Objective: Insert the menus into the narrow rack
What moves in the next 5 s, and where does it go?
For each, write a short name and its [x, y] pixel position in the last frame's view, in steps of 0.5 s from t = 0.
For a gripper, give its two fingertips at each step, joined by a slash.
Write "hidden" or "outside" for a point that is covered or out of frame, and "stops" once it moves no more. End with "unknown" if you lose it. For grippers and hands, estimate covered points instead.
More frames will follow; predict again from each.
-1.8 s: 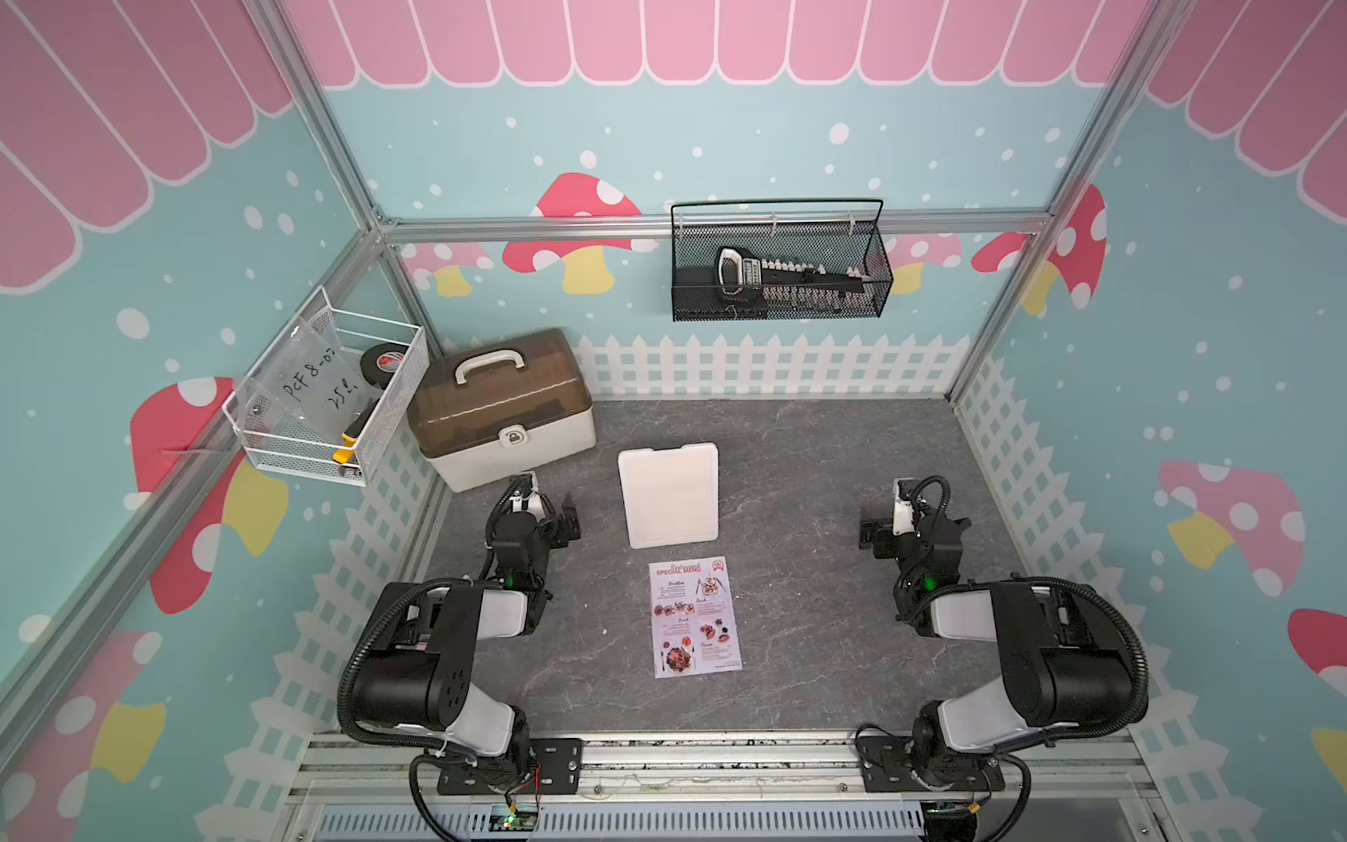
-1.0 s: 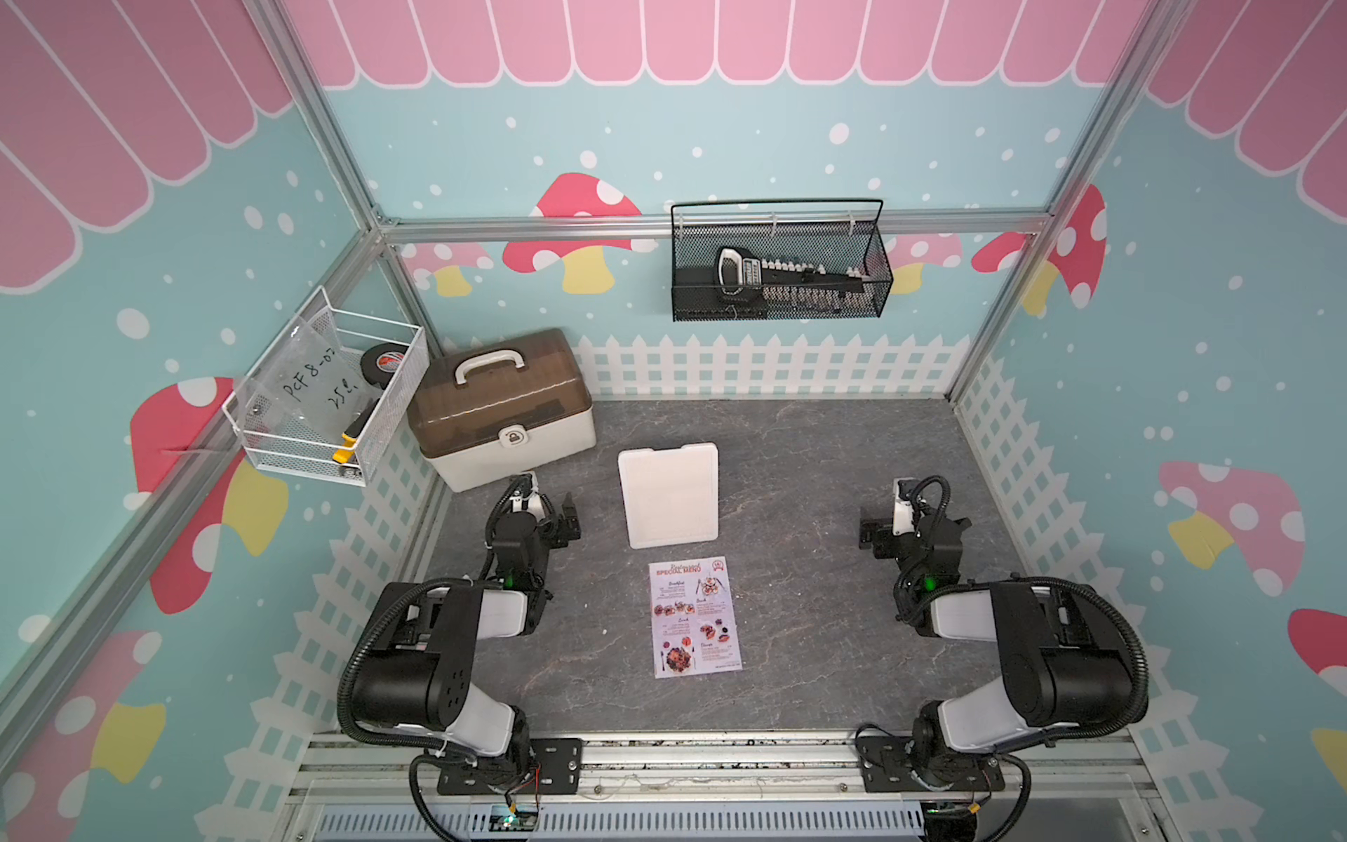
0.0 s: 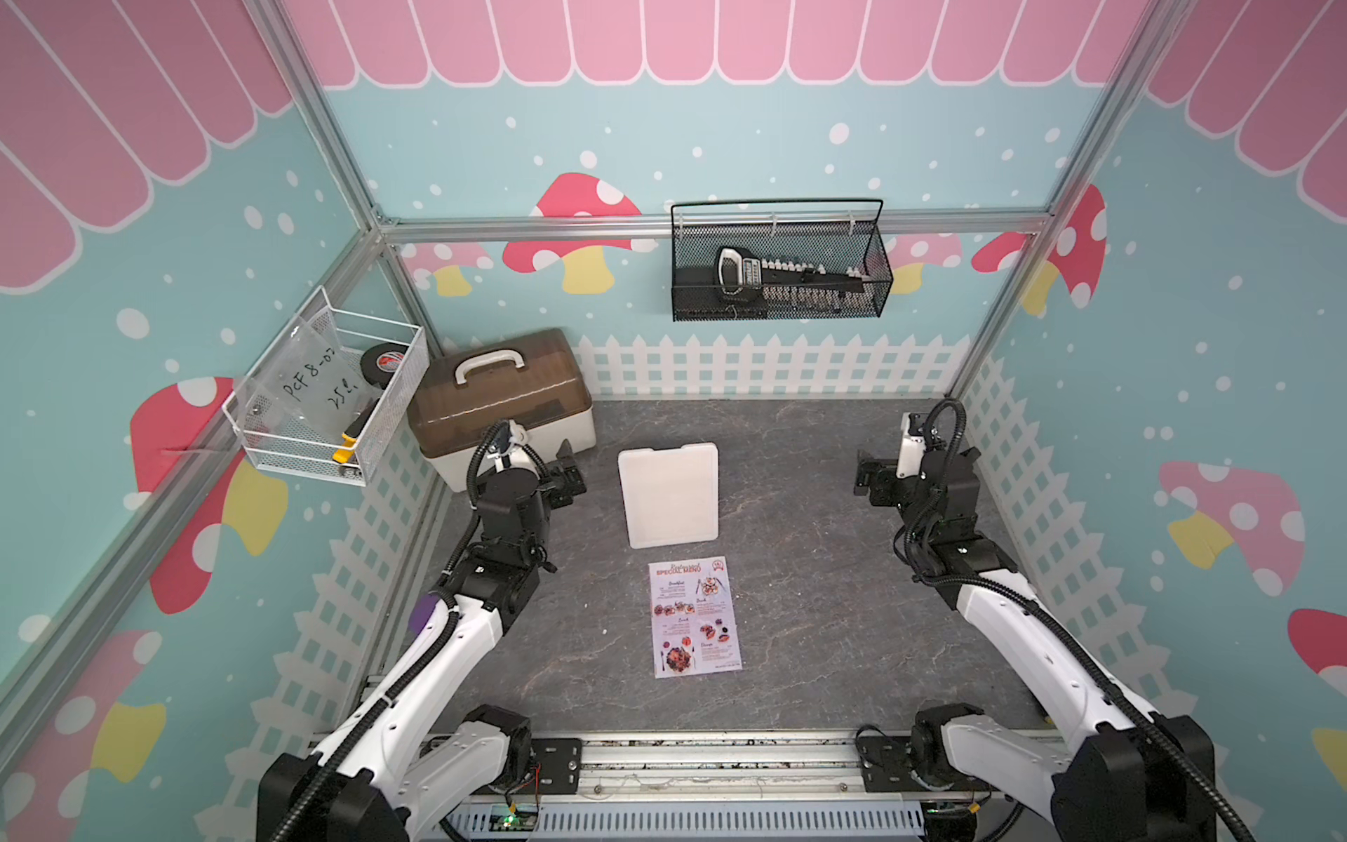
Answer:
robot's left gripper: [508, 460]/[565, 444] [546, 527]/[594, 508] [595, 609]/[635, 594] [620, 633]/[657, 619] [636, 631]/[671, 617] [655, 624]/[686, 609] [658, 624]/[686, 611] [657, 626]/[685, 613] [639, 623]/[667, 609] [644, 618]/[668, 605] [648, 612]/[666, 602]
robot's right gripper: [860, 452]/[917, 452] [795, 524]/[842, 520] [750, 596]/[788, 587] [724, 611]/[758, 605] [703, 606]/[734, 601] [687, 606]/[714, 603] [688, 609]/[710, 608] [693, 614]/[706, 614] [692, 612]/[705, 612] [686, 604]/[696, 603] [681, 600]/[690, 600]

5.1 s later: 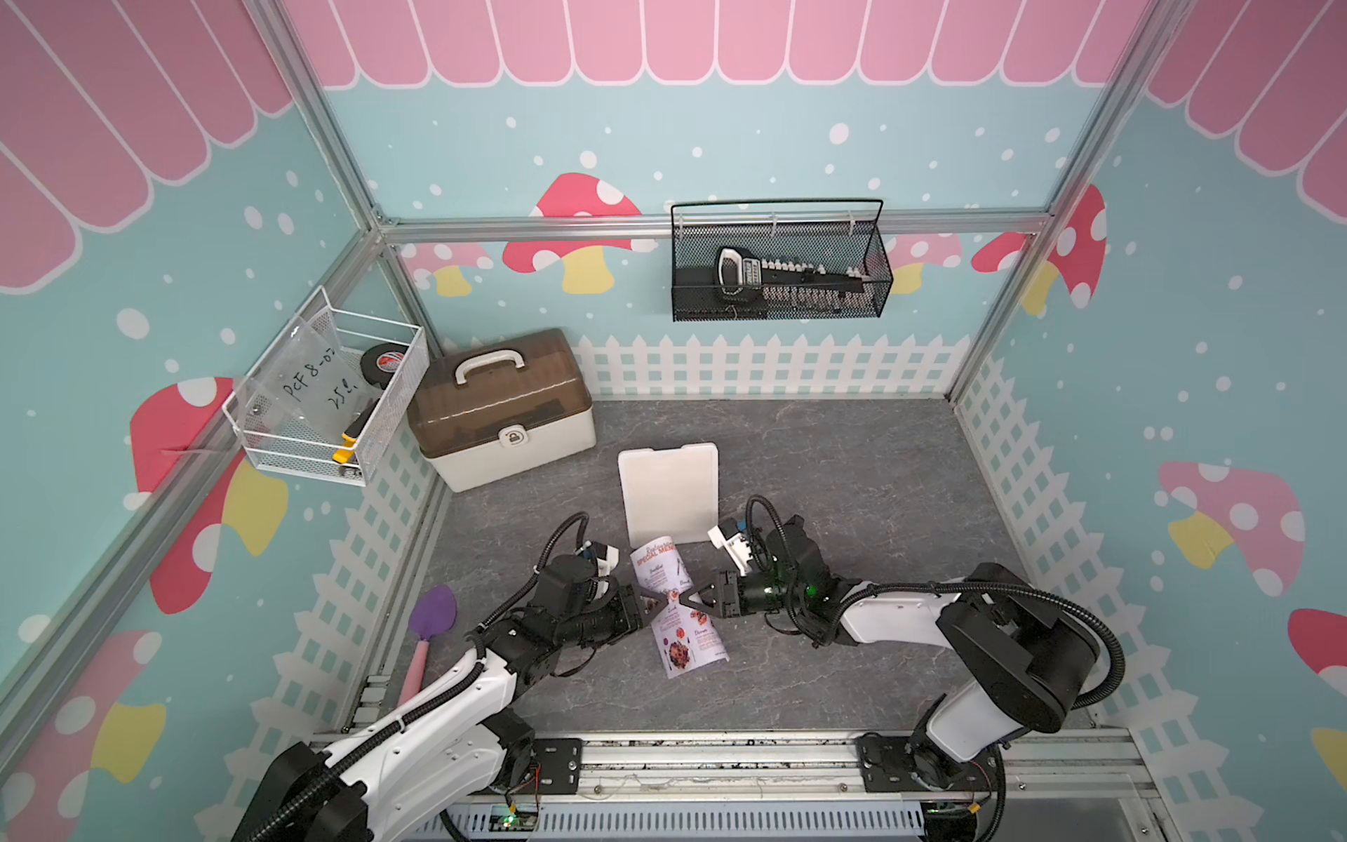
pink printed menu sheet: [678, 606] [673, 606] [669, 604] [666, 604] [666, 607] [669, 607] [659, 590] [664, 564] stops
robot's left gripper: [649, 611]/[666, 602] [637, 610]/[657, 599] [636, 614]/[652, 604] [639, 602]/[651, 595] [643, 602]/[647, 599] [644, 600]/[645, 600] [652, 574]/[652, 574] [660, 546]/[660, 546] stops
robot's right gripper: [680, 599]/[688, 599] [679, 598]/[687, 598] [675, 593]/[681, 594] [673, 592]/[679, 594] [675, 598]/[683, 600] [678, 599]/[687, 599] [677, 587]/[693, 586] [681, 562]/[693, 557] [685, 548]/[685, 543] stops

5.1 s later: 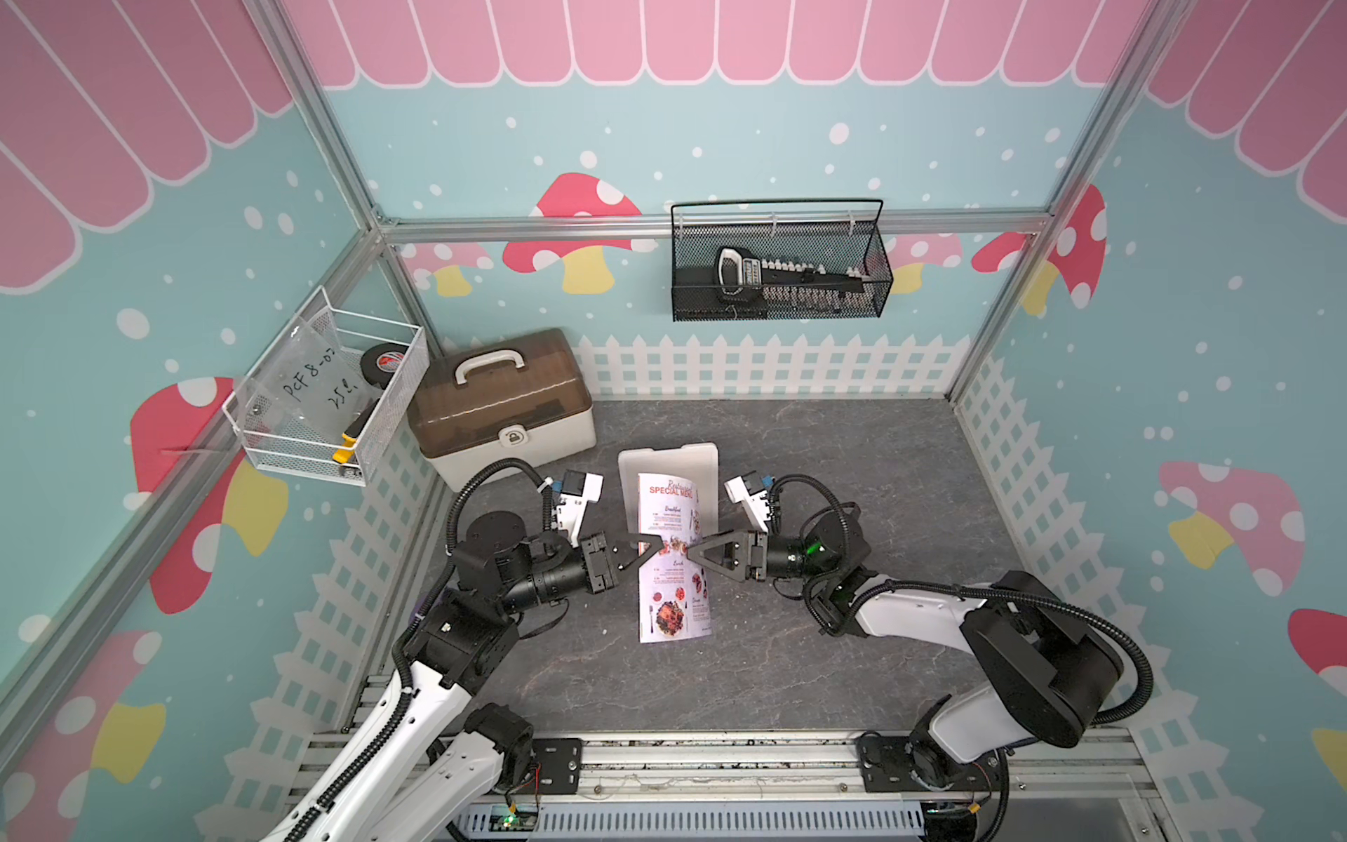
pink printed menu sheet: [671, 556] [678, 556] [686, 552] [683, 551] [671, 515] [661, 472] [651, 441] [656, 426] [658, 418] [654, 401] [649, 388]
robot's left gripper: [661, 543]/[661, 543] [650, 544]/[650, 544] [653, 539]/[653, 539] [650, 540]/[657, 540] [644, 519]/[653, 518] [643, 475]/[655, 475] [624, 447]/[635, 447] [636, 432]/[638, 432] [637, 419]/[637, 419] [635, 401]/[635, 401] [634, 388]/[635, 388]
robot's right gripper: [689, 552]/[683, 550] [692, 552]/[688, 551] [696, 552]/[696, 550] [694, 556]/[694, 556] [680, 520]/[680, 520] [667, 471]/[668, 471] [661, 444]/[661, 444] [665, 433]/[665, 433] [668, 424]/[669, 421] [663, 407]/[665, 404] [653, 402]/[655, 400]

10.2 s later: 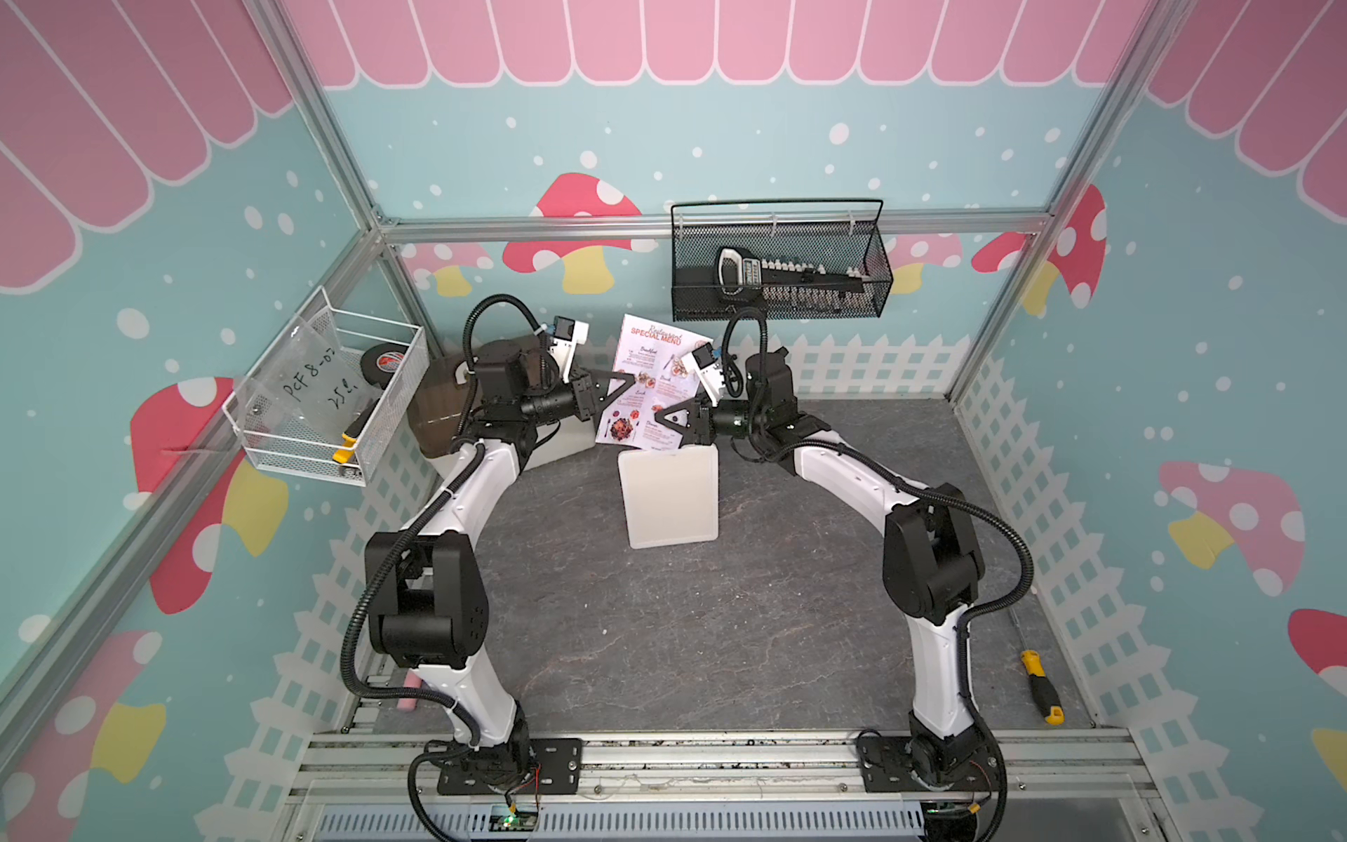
pink printed menu sheet: [652, 387] [658, 389] [660, 389] [666, 389] [671, 392] [675, 392] [674, 393] [676, 394] [680, 394] stops
robot's right gripper: [655, 416]/[657, 414] [664, 419]/[665, 417] [670, 419]/[671, 418] [674, 424]/[675, 423] [680, 423]/[681, 422] [686, 424]/[687, 423] [687, 428]/[688, 427] stops

